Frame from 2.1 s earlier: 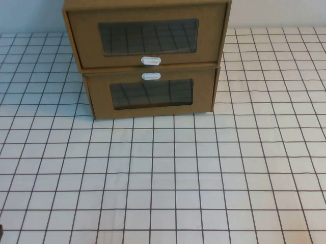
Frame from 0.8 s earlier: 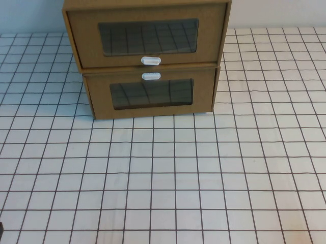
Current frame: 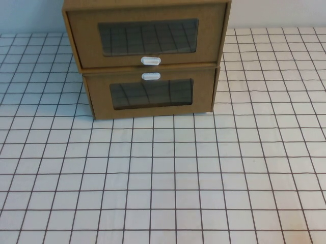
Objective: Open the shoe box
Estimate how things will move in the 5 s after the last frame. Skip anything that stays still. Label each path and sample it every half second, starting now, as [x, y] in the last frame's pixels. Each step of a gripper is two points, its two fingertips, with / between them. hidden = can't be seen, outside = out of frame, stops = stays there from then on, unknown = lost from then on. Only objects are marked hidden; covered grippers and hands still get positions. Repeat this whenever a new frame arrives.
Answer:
right gripper: outside outside outside outside outside outside outside outside [188, 123]/[188, 136] [160, 86]/[155, 103] [154, 69]/[151, 85]

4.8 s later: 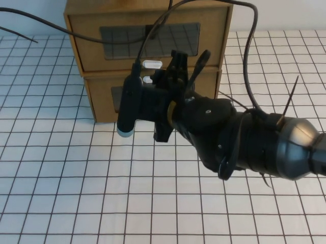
brown cardboard shoe box drawer with window and white handle: [151, 38] [152, 42] [150, 41] [149, 40] [152, 41] [157, 49] [161, 64] [162, 72] stops
right gripper: [155, 75]/[151, 92] [154, 60]/[151, 74] [150, 61]/[149, 71] [149, 62]/[149, 69] [153, 64]/[153, 71] [159, 81]/[159, 88] [162, 114]/[162, 120] [163, 131]/[163, 137] outside outside outside

